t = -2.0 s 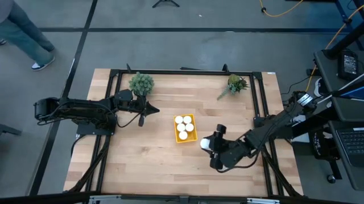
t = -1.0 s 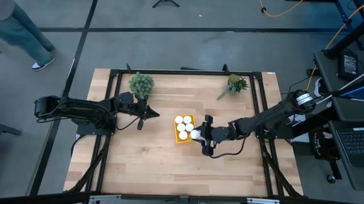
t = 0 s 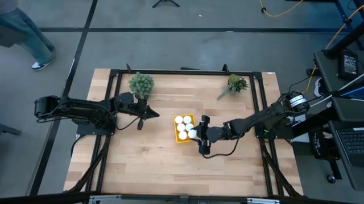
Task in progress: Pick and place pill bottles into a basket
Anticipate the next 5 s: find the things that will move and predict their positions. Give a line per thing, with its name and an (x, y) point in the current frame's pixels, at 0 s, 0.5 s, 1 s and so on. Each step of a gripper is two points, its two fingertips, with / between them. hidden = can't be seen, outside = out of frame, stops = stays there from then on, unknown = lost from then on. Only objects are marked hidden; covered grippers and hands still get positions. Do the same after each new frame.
robot's left gripper: (160, 116)/(160, 116) (160, 116)/(160, 116) (160, 116)/(160, 116) (160, 116)/(160, 116) (159, 116)/(159, 116) (159, 116)/(159, 116) (159, 117)/(159, 117) (160, 117)/(160, 117) (156, 112)/(156, 112) (151, 113)/(151, 113) (146, 114)/(146, 114)
robot's right gripper: (191, 139)/(191, 130) (190, 140)/(191, 131) (190, 140)/(191, 132) (189, 140)/(190, 132) (189, 139)/(190, 130) (189, 140)/(189, 130) (192, 135)/(192, 127) (203, 126)/(203, 125) (206, 125)/(206, 125) stops

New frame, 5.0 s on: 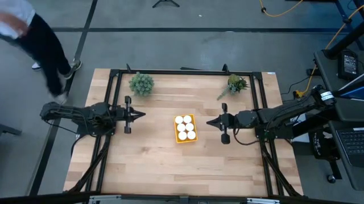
robot's right gripper: (207, 123)/(207, 123) (216, 116)/(216, 116) (227, 118)/(227, 118) stops

